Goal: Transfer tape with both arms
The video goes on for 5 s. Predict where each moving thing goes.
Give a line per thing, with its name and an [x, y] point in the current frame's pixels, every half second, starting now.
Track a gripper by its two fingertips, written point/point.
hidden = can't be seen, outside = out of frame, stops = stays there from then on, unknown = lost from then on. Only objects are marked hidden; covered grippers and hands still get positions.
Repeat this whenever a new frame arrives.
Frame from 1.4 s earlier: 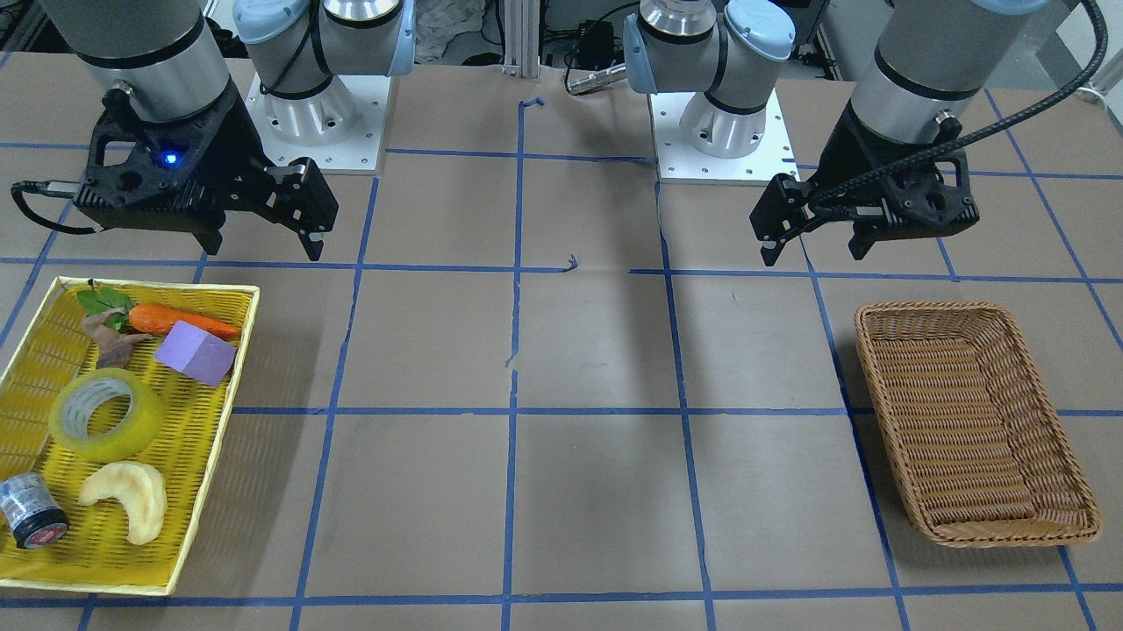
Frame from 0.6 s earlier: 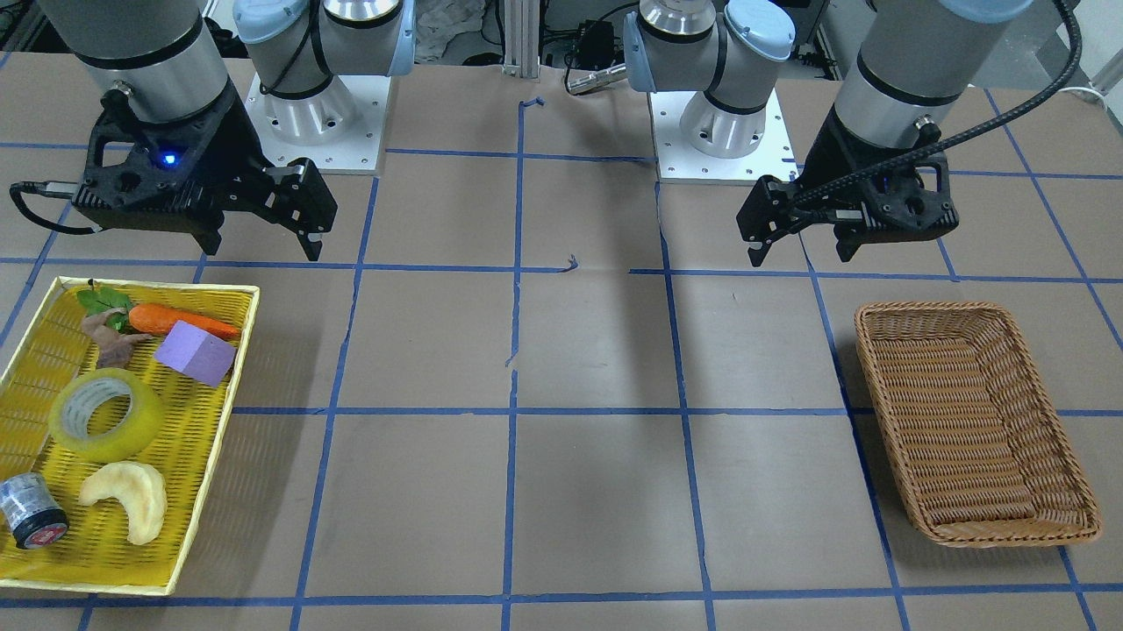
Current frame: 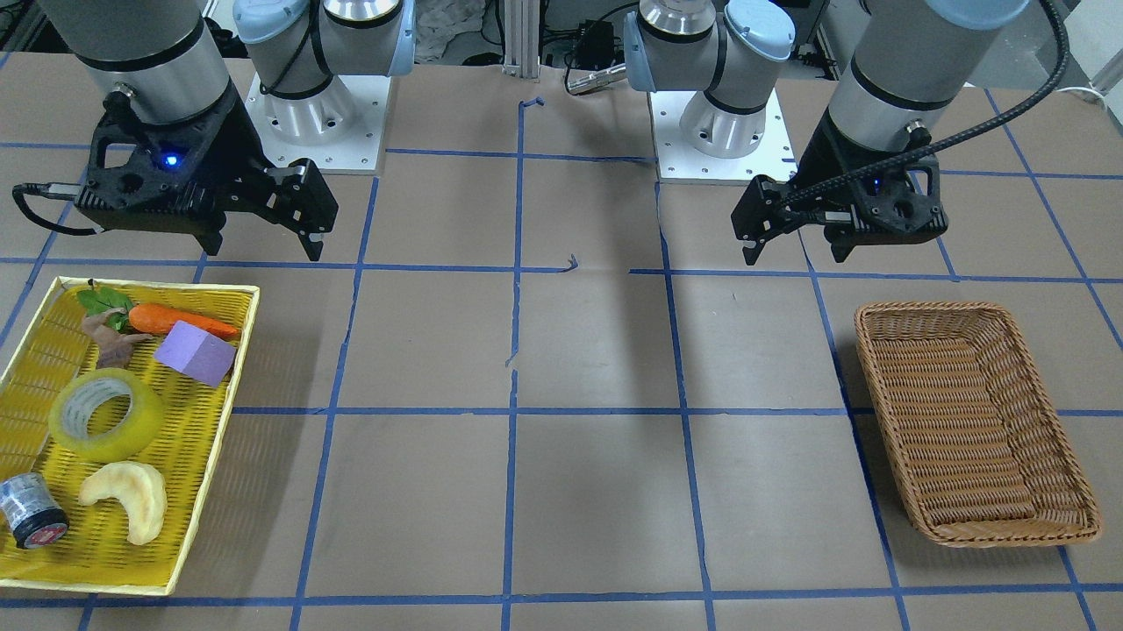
robot's left gripper: [830, 257]/[750, 260] [803, 256]/[721, 253] stops
robot's right gripper: [314, 253]/[222, 248] [314, 253]/[223, 248] [314, 253]/[222, 248] [312, 255]/[220, 250] [304, 262]/[210, 257] [301, 280]/[207, 276] [265, 292]/[166, 293] [208, 314]/[116, 318] [103, 358]/[15, 377] [65, 394]/outside [82, 407]/[13, 437]

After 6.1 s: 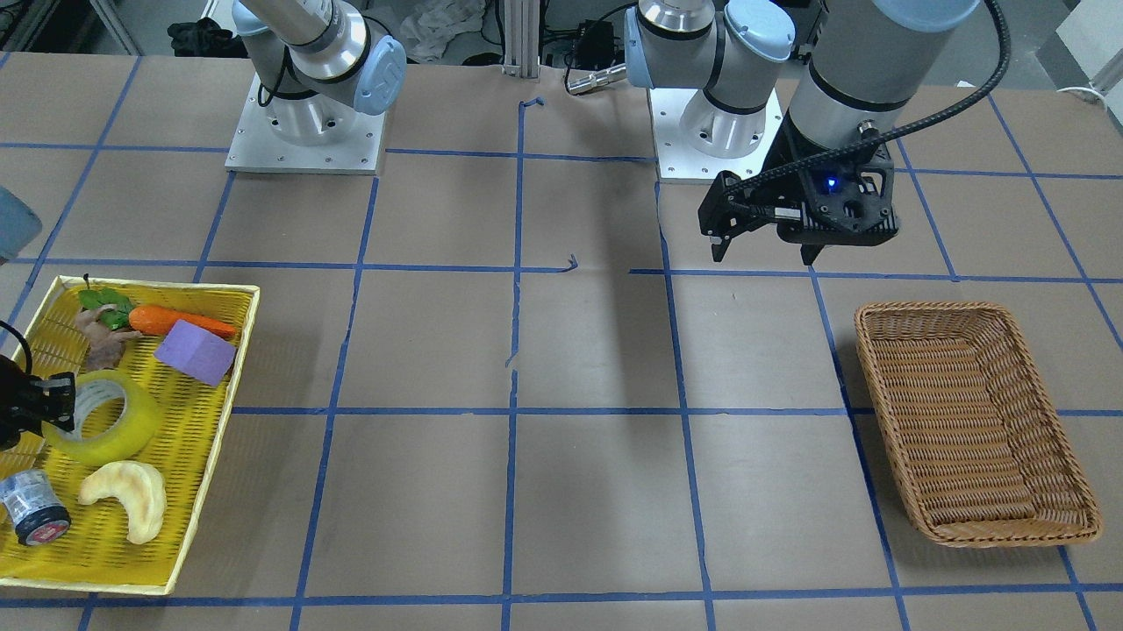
yellow tape roll: [104, 417] [108, 416] [256, 421] [393, 416] [509, 409] stops
robot's left gripper: [799, 259]/[718, 257] [800, 259]/[719, 257] [801, 260]/[720, 257] [802, 260]/[722, 258] [803, 260]/[722, 258] [796, 262]/[716, 259] [796, 263]/[716, 261] [796, 267]/[716, 265] [741, 291]/[663, 290] [615, 346]/[541, 338] [579, 385]/[513, 377]
robot's right gripper: [70, 425]/[52, 430] [69, 425]/[49, 430] [210, 424]/[190, 428] [395, 417]/[377, 417] [479, 403]/[464, 403] [491, 403]/[477, 403] [498, 402]/[468, 401] [508, 385]/[436, 385] [400, 275]/[315, 273] [337, 210]/[248, 208] [337, 202]/[248, 201]

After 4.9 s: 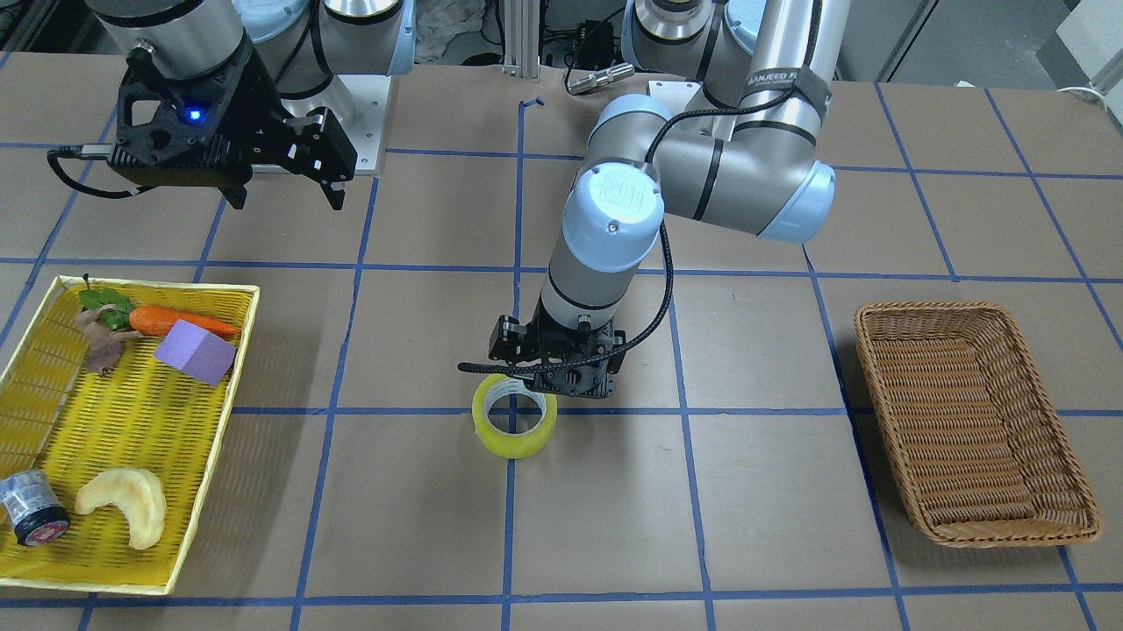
yellow tape roll: [514, 414] [515, 413] [517, 412] [571, 418] [680, 431] [822, 416] [951, 398] stops
robot's left gripper: [581, 375]/[512, 367] [581, 408]/[519, 402] [572, 419]/[526, 414] [578, 419]/[563, 418] [714, 435]/[698, 433] [878, 431]/[861, 430] [1004, 403]/[988, 401] [1000, 399]/[984, 397] [1017, 404]/[971, 400] [1062, 397]/[991, 396] [971, 349]/[897, 351]
robot's right gripper: [336, 202]/[247, 202] [341, 202]/[252, 202] [341, 203]/[253, 203] [336, 206]/[247, 206] [322, 215]/[229, 212] stops

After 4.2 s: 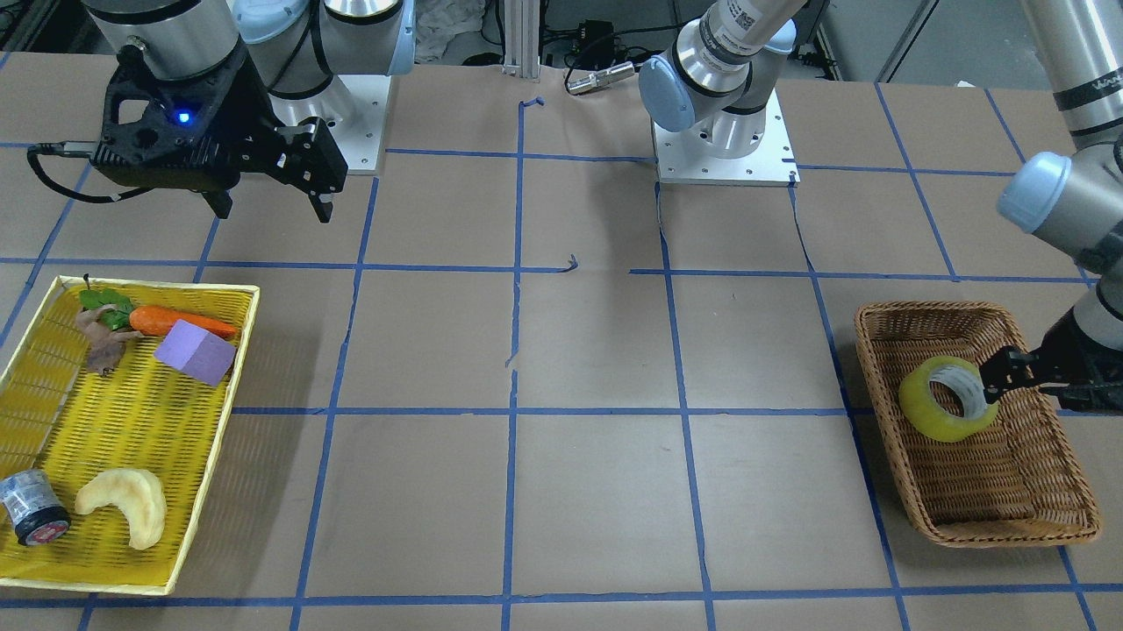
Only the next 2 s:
robot's left gripper: [1052, 402]/[985, 398] [1039, 386]/[966, 386] [920, 326]/[845, 328] [806, 279]/[728, 280] [759, 266]/[681, 264]

